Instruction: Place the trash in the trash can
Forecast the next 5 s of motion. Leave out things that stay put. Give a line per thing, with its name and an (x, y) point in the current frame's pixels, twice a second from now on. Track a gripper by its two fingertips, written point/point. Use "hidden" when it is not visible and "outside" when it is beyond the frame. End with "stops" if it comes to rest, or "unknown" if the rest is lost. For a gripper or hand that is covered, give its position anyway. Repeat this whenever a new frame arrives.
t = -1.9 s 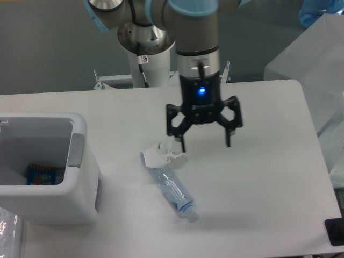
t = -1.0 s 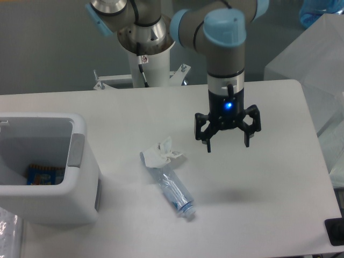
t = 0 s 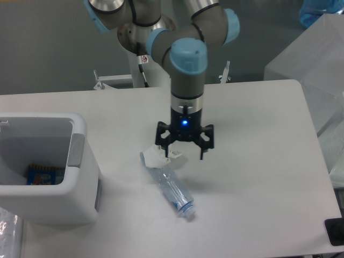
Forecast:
crumpled white wrapper: (161, 154) (161, 154) (160, 154) (160, 154) (158, 156) (153, 159) (129, 155) (83, 144) (40, 133) (25, 138) (38, 156)
gripper: (199, 159)/(167, 156) (176, 154)/(148, 147) (171, 157)/(144, 150) (165, 161)/(145, 155) (155, 163)/(155, 163) (160, 172)/(160, 172) (167, 163)/(167, 163) (103, 154)/(103, 154) (36, 136)/(36, 136) (24, 147)/(22, 146) (52, 160)/(21, 146)

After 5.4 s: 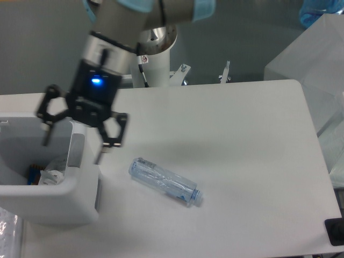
clear plastic bottle: (164, 182) (164, 182) (164, 182) (164, 182) (164, 182) (164, 182) (164, 182) (164, 182) (164, 178) (165, 177) (179, 182)
gripper: (87, 160)/(40, 142) (195, 162)/(152, 157) (236, 162)/(204, 172) (240, 177)/(219, 195) (229, 187)/(209, 205) (218, 192)/(198, 211) (209, 193)/(191, 210) (207, 197)/(193, 209) (206, 198)/(195, 207) (205, 199)/(197, 207) (214, 200)/(207, 206)

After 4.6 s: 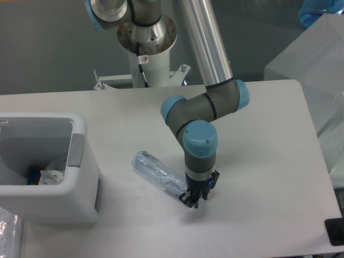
clear plastic bottle: (165, 177) (181, 182) (204, 190) (189, 173) (114, 137) (32, 129) (26, 140) (27, 145) (40, 158) (55, 171) (55, 171)
gripper: (204, 199)/(197, 206) (217, 200)/(210, 206) (258, 206)/(250, 214) (249, 183)/(237, 189) (158, 144)/(140, 147) (49, 144)/(26, 144) (37, 161)/(15, 162) (40, 164)/(15, 164) (42, 165)/(14, 165) (51, 161)/(12, 161) (159, 173)/(108, 178)

